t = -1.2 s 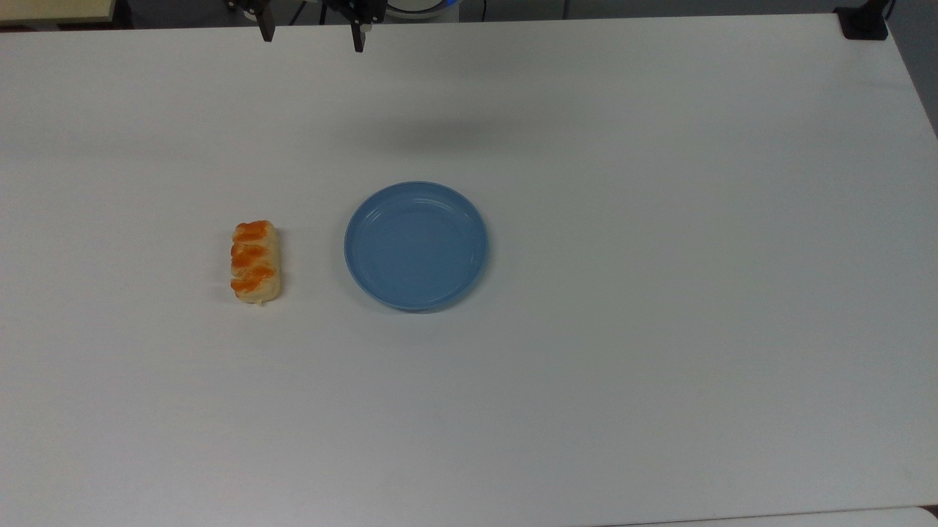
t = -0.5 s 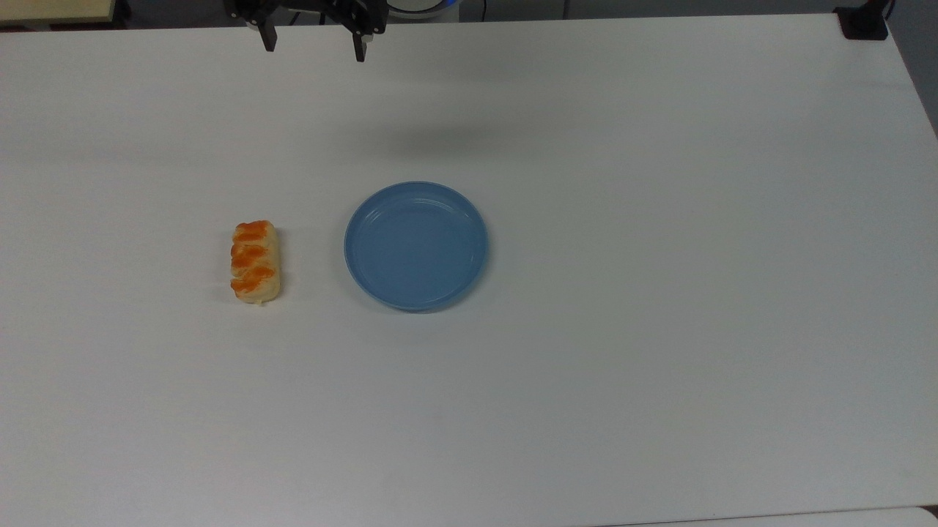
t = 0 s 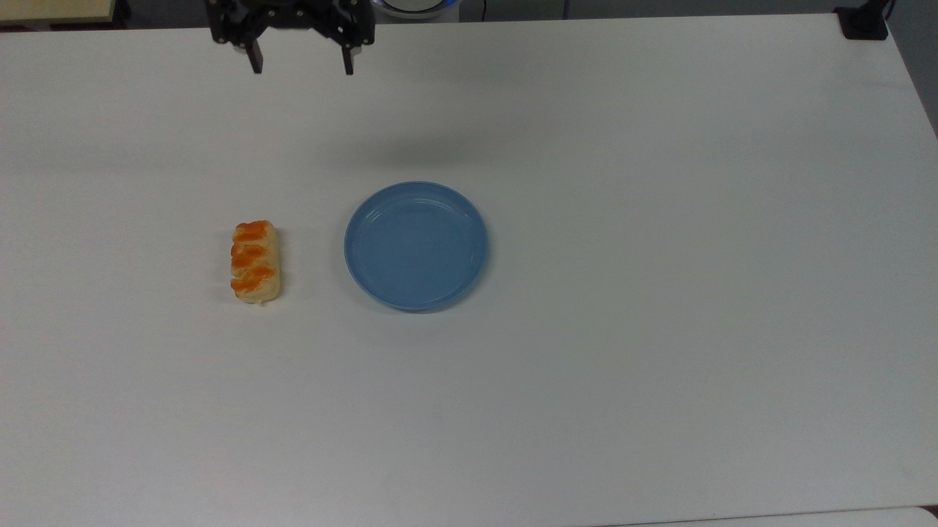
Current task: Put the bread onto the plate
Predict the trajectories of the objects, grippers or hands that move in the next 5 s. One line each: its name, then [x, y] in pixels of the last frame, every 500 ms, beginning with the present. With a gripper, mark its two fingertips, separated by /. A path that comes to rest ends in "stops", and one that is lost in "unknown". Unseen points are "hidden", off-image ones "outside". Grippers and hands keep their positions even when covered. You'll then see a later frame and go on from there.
golden bread roll: [256, 262] [256, 262] [256, 262] [256, 262] [258, 262] [293, 258] [389, 241] [417, 248] stops
black two-finger gripper: [258, 73]/[349, 75] [210, 158]/[296, 163] [191, 212]/[270, 218] [208, 244]/[278, 249] [233, 265]/[283, 269] [269, 251]/[314, 255] [365, 237]/[410, 240] [387, 247]/[441, 250] [374, 224]/[449, 229] [364, 129]/[449, 140] [350, 50]/[441, 63]

